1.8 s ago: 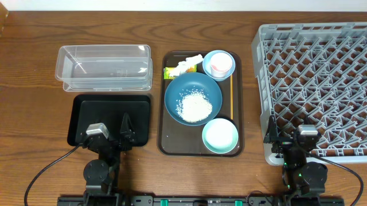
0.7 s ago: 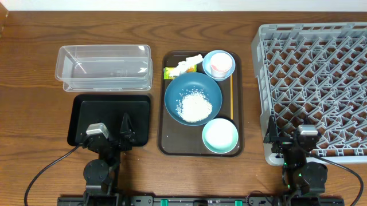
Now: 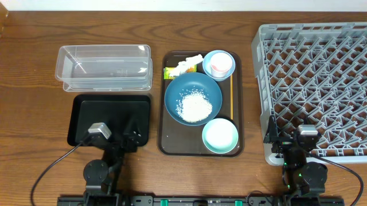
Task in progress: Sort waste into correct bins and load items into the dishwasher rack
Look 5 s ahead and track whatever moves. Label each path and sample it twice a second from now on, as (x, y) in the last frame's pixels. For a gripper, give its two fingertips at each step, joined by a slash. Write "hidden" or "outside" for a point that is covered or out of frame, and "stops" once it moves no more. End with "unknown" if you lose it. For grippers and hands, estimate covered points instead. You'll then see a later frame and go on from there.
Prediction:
dark blue plate: (193, 98) (193, 98) (193, 98) (193, 98) (193, 98) (193, 98) (193, 98) (194, 98) (194, 96) (195, 95) (182, 98)
pile of white rice: (194, 107) (194, 107) (194, 107) (194, 107) (194, 107) (194, 107) (194, 107) (194, 106) (194, 105) (194, 103) (181, 107)
left gripper: (102, 113)/(135, 117) (150, 126)/(162, 134) (173, 119)/(185, 125) (195, 112)/(208, 117) (216, 106)/(230, 110) (215, 105)/(231, 112) (214, 103)/(229, 111) (214, 103)/(226, 110) (215, 103)/(224, 108) (217, 104)/(221, 107) (204, 103)/(208, 106)

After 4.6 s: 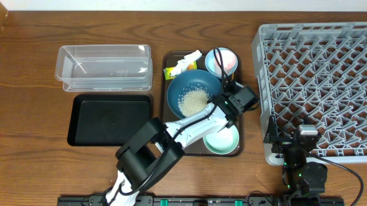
dark blue plate: (195, 95) (179, 99) (163, 104) (147, 108) (144, 108) (139, 107) (133, 106) (124, 106) (115, 106) (110, 104) (112, 108)
pile of white rice: (194, 103) (178, 108) (161, 113) (144, 118) (138, 119) (130, 120) (122, 122) stops
left gripper: (217, 104)/(221, 106) (201, 103)/(205, 105) (185, 102)/(190, 105) (169, 102)/(174, 104) (159, 96)/(163, 98) (146, 94)/(149, 95) (131, 92)/(135, 94) (118, 91)/(121, 93) (105, 91)/(108, 93) (99, 89)/(102, 92) (100, 91)/(103, 93)

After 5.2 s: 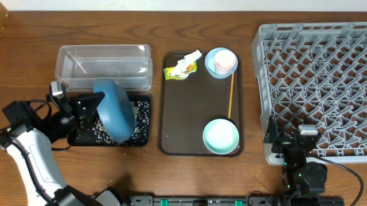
dark blue plate: (115, 110) (119, 105) (124, 99) (149, 93) (181, 90) (185, 98) (187, 99) (186, 99) (186, 99) (186, 99) (186, 102)
left gripper: (102, 93)/(105, 95) (112, 92)/(115, 94) (122, 91)/(125, 93) (156, 93)/(160, 96) (199, 100)/(203, 103) (208, 109)/(212, 111) (207, 111)/(214, 115) (202, 112)/(215, 117) (189, 109)/(200, 112) (180, 112)/(189, 115) (179, 123)/(187, 126)

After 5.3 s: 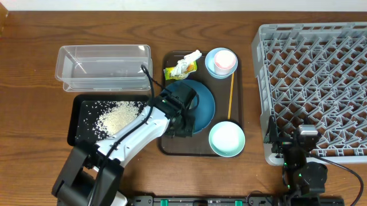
crumpled white napkin: (186, 63) (186, 63) hidden hidden hidden (186, 62) (189, 50) hidden hidden hidden (120, 71)
left gripper: (179, 128)/(187, 129) (178, 124)/(187, 126) (177, 101)/(189, 105) (176, 78)/(191, 83) (178, 69)/(190, 73) (180, 69)/(187, 71) (179, 58)/(183, 60) (143, 53)/(147, 54) (108, 60)/(111, 62) (114, 63)/(119, 63) (123, 68)/(136, 57)

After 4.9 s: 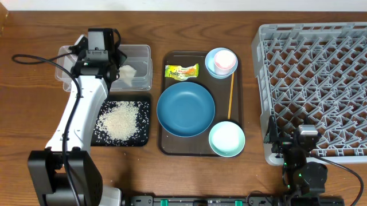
dark blue plate: (186, 109) (186, 109) (186, 109) (186, 112) (185, 115) stops
yellow-green snack wrapper: (182, 72) (182, 72) (182, 72) (182, 71) (182, 71) (182, 70) (182, 71) hidden hidden hidden (111, 72)
left gripper: (114, 70)/(125, 57) (160, 61)/(178, 59) (176, 67)/(193, 71) (180, 72)/(195, 78) (180, 73)/(195, 79) (183, 73)/(191, 77) (184, 74)/(188, 76) (185, 67)/(189, 68) (157, 59)/(160, 61) (128, 57)/(131, 59) (114, 62)/(118, 61)

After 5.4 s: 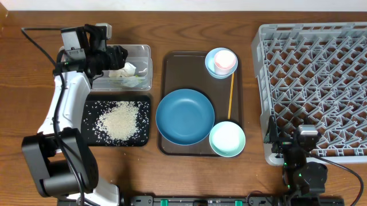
mint green bowl: (227, 139) (227, 139) (227, 139) (227, 139) (227, 139) (227, 139) (227, 139) (227, 139) (227, 139) (227, 133) (227, 126)
left gripper: (119, 67)/(127, 54) (80, 70)/(88, 59) (49, 82)/(56, 70) (44, 84)/(51, 71) stops
right gripper: (271, 116)/(307, 117) (271, 116)/(307, 117) (271, 116)/(307, 117) (262, 124)/(282, 118) (252, 130)/(259, 121) (235, 140)/(239, 132) (211, 151)/(217, 140) (203, 147)/(215, 139) (208, 144)/(217, 140) (209, 139)/(214, 136) (209, 132)/(213, 130)

